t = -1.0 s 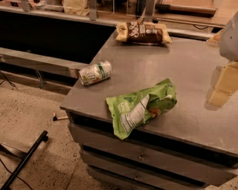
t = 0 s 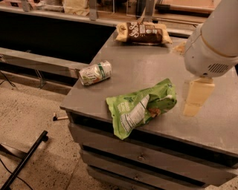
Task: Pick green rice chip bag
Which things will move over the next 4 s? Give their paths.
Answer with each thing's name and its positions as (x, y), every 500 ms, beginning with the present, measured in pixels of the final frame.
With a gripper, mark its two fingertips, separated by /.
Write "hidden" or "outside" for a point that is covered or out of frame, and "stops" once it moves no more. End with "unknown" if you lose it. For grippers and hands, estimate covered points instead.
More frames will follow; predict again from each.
green rice chip bag: (141, 107) (141, 107) (141, 107) (141, 107) (141, 107) (140, 109) (140, 112) (140, 116) (146, 109)
robot gripper: (172, 51)/(188, 117) (156, 55)/(175, 119) (148, 64)/(171, 124) (144, 75)/(171, 131) (142, 82)/(168, 132) (143, 88)/(163, 127) (144, 98)/(153, 118) (146, 101)/(153, 115) (152, 95)/(159, 106)

